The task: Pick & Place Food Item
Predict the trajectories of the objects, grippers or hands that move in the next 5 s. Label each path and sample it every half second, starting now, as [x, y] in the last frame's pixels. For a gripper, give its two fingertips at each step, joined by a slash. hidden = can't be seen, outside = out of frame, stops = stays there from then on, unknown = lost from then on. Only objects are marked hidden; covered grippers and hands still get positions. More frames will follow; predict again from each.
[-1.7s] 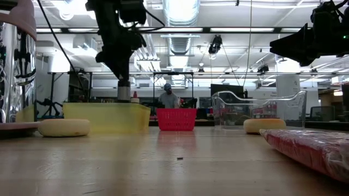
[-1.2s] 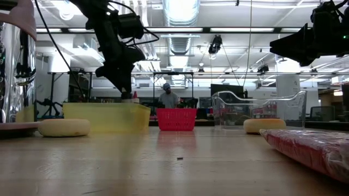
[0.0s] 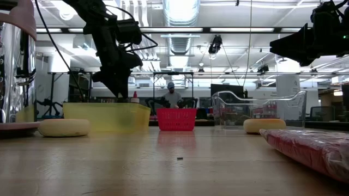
robot's left gripper: [122, 99]/[126, 98] [121, 99]/[127, 98] [117, 90]/[124, 87] [123, 71]/[127, 67] [129, 42]/[125, 38] outside outside outside outside outside outside

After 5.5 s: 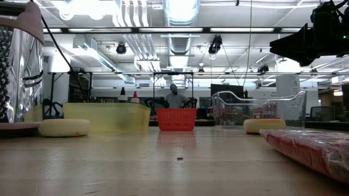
robot's left gripper: outside outside outside outside outside outside [16, 85]/outside [34, 66]/outside [64, 44]/[12, 28] [98, 1]/outside [103, 45]/[70, 37]

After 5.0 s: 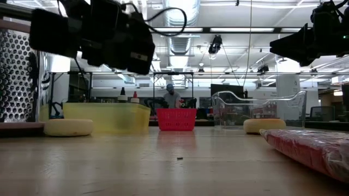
robot's left gripper: [103, 45]/[70, 37] [95, 83]/[62, 75] [50, 84]/[6, 84] [28, 98]/outside [16, 125]/outside outside outside outside outside outside outside

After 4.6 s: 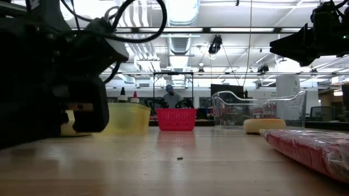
red squeeze bottle: hidden hidden hidden hidden hidden hidden hidden [153, 55] [135, 62] [108, 61] [95, 78]
robot's left gripper: outside outside outside outside outside [32, 80]/outside [136, 28]/[119, 17] [150, 52]/[148, 47] [121, 55]/[123, 51] [103, 51]/[105, 48] [87, 69]/[90, 67]

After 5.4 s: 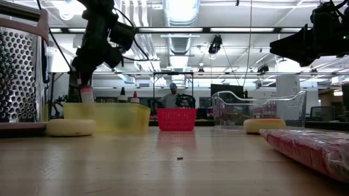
red squeeze bottle: [87, 99] [88, 105] [85, 108] stops
robot's left gripper: [82, 87]/[84, 85] [84, 93]/[86, 91] [81, 99]/[84, 96] [84, 99]/[88, 96] [94, 89]/[98, 85] [120, 79]/[124, 75] [134, 69]/[136, 64] [129, 39]/[129, 33] [117, 25]/[116, 21] [114, 22]/[114, 19] [114, 24]/[115, 22]

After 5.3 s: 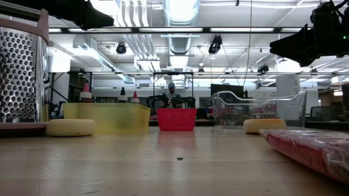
robot's right gripper: [270, 46]/[270, 51] [270, 47]/[270, 50] [270, 42]/[270, 48] [268, 42]/[269, 48] [253, 26]/[255, 30] [251, 26]/[255, 34] [287, 35]/[288, 41] [326, 56]/[321, 58] outside/[341, 70] outside outside

